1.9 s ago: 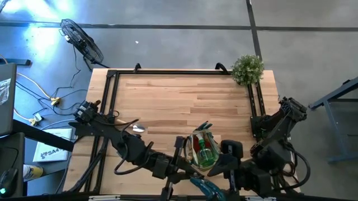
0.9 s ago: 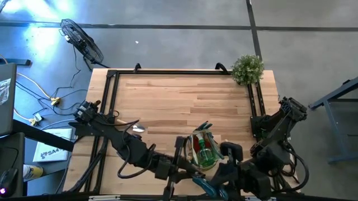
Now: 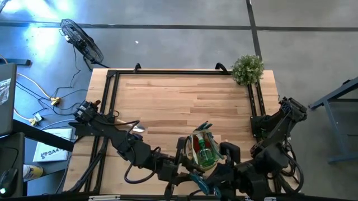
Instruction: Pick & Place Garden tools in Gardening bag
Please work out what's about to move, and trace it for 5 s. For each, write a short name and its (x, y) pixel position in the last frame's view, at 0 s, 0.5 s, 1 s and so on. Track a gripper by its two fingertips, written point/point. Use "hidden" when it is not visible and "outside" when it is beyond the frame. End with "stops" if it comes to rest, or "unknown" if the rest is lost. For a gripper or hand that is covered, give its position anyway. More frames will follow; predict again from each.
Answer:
teal pruning shears: (204, 184) (214, 188) (231, 175) (234, 180) (223, 176) (219, 176) (218, 178) (212, 173) (207, 169) (204, 165) (205, 165)
robot's left gripper: (205, 174)/(204, 180) (205, 164)/(202, 178) (198, 162)/(196, 174) (194, 160)/(192, 172) (187, 160)/(185, 171) (184, 159)/(181, 170) stops
robot's right gripper: (205, 190)/(205, 186) (216, 196)/(217, 192) (230, 180)/(231, 176) (236, 190)/(236, 186) (220, 175)/(220, 173) (217, 181)/(217, 179) (219, 183)/(218, 180) (215, 178)/(214, 176) (211, 173)/(210, 171) (206, 163)/(205, 161) (208, 167)/(207, 165)

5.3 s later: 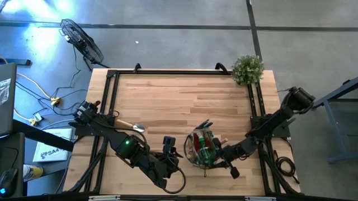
robot's left gripper: (183, 158)/(181, 168) (183, 157)/(181, 168) (183, 157)/(181, 168) (183, 157)/(181, 168) (183, 157)/(181, 168) (183, 157)/(181, 168) (183, 157)/(181, 168) (182, 157)/(180, 168) (174, 156)/(172, 166) (167, 153)/(164, 162) (174, 141)/(172, 150)
robot's right gripper: (209, 168)/(208, 166) (209, 171)/(208, 169) (212, 174)/(210, 172) (213, 176)/(211, 174) (209, 171)/(208, 169) (209, 171)/(208, 168) (209, 171)/(208, 167) (211, 168)/(207, 159) (232, 180)/(223, 170) (240, 193)/(231, 186) (231, 193)/(224, 186)

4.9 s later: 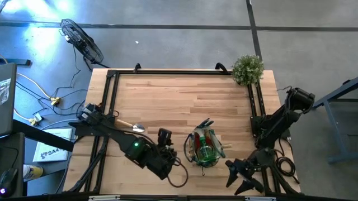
teal pruning shears: (205, 164) (205, 164) (208, 160) (208, 147) (209, 133) (210, 125) stops
green gardening bag: (205, 147) (205, 147) (202, 144) (199, 136) (194, 126) (193, 123) stops
robot's left gripper: (173, 143)/(171, 152) (171, 139)/(170, 147) (169, 141)/(168, 150) (168, 144)/(166, 153) (166, 147)/(164, 156) (161, 151)/(160, 160) (152, 157)/(151, 166) (153, 149)/(152, 158) (142, 139)/(139, 146) (113, 125)/(113, 132) (125, 127)/(123, 134)
robot's right gripper: (235, 195)/(227, 188) (217, 178)/(215, 171) (213, 170)/(212, 163) (212, 159)/(212, 151) (208, 133)/(212, 127) (209, 121)/(214, 116) (212, 127)/(216, 121) (223, 163)/(219, 154) (236, 178)/(228, 169) (231, 174)/(225, 164) (229, 172)/(223, 162)

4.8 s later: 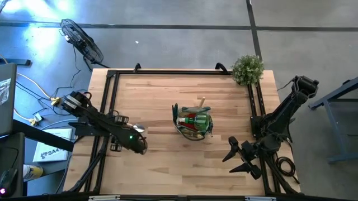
small wooden-handled trowel: (131, 126) (131, 126) (131, 126) hidden hidden hidden hidden (131, 126) (131, 126) (134, 125) (138, 122)
robot's left gripper: (118, 127)/(116, 134) (125, 126)/(122, 133) (119, 123)/(117, 128) (119, 122)/(117, 128) (120, 123)/(118, 128) (121, 122)/(120, 128) (121, 122)/(120, 128) (121, 121)/(121, 126) stops
robot's right gripper: (229, 172)/(223, 162) (229, 172)/(223, 162) (228, 172)/(222, 163) (221, 172)/(216, 163) stops

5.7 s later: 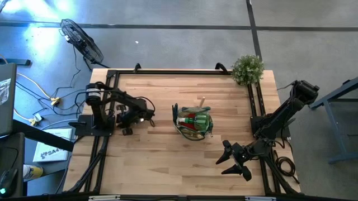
small wooden-handled trowel: (144, 118) (145, 117) (145, 110) (148, 121) (152, 131) (157, 136) (161, 135) (163, 134) (165, 132) stops
robot's left gripper: (117, 124)/(118, 126) (119, 121)/(119, 123) (119, 111)/(120, 113) (150, 112)/(151, 114) (164, 128)/(164, 131) (173, 140)/(173, 143) (178, 133)/(178, 136) (178, 133)/(178, 136) (182, 130)/(182, 133) (182, 131)/(182, 135) (183, 133)/(183, 136)
robot's right gripper: (221, 173)/(216, 165) (221, 173)/(216, 165) (221, 173)/(216, 164) (217, 167)/(214, 157) (224, 167)/(218, 156) (209, 157)/(207, 145) (185, 152)/(186, 140) (176, 136)/(179, 125) (175, 141)/(176, 129) (172, 139)/(174, 128) (171, 135)/(171, 128)

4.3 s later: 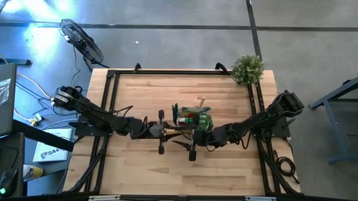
small wooden-handled trowel: (166, 131) (167, 132) (172, 137) (179, 145) (189, 157) (203, 162) (206, 161) (205, 158) (204, 154) (204, 151) hidden
robot's left gripper: (182, 131)/(182, 134) (182, 132)/(182, 135) (183, 133)/(183, 136) (182, 124)/(183, 135) (177, 117)/(180, 128) (175, 129)/(176, 140) (177, 141)/(176, 153) (190, 146)/(189, 158) (198, 151)/(196, 163) (202, 148)/(200, 160) (203, 151)/(201, 162)
robot's right gripper: (172, 140)/(174, 129) (171, 136)/(173, 126) (171, 134)/(171, 132) (174, 138)/(175, 135) (198, 160)/(198, 157) (218, 172)/(218, 170) (215, 165)/(216, 164) (210, 165)/(211, 164) (206, 163)/(207, 161) stops

